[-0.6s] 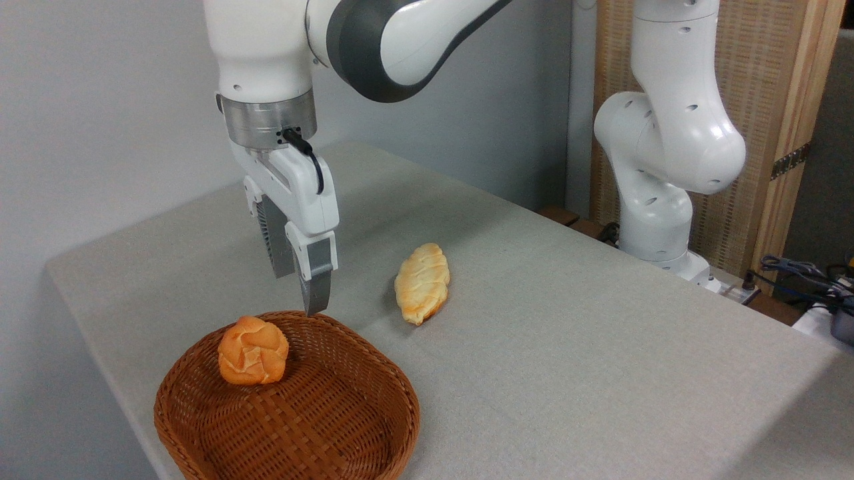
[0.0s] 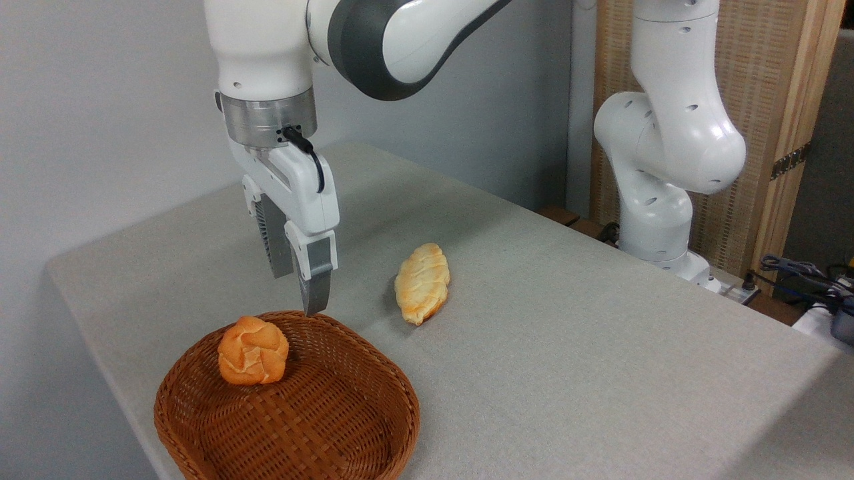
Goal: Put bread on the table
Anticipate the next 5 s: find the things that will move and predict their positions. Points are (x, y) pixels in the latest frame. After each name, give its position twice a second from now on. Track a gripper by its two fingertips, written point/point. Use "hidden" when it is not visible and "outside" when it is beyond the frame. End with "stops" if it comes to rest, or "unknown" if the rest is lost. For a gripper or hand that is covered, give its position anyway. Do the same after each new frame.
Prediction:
round orange bread roll: (254, 352) (254, 352) (254, 352) (254, 352) (253, 352) (252, 353) (253, 356) (254, 361) (252, 360) (282, 334) (339, 303)
robot gripper: (316, 311)/(283, 275) (316, 311)/(282, 274) (315, 311)/(282, 273) (292, 337)/(263, 300) (279, 357)/(252, 320) (279, 366)/(251, 328) (277, 367)/(252, 335) (273, 362)/(256, 341) (265, 351)/(254, 338) (291, 319)/(281, 309) (343, 286)/(334, 277)

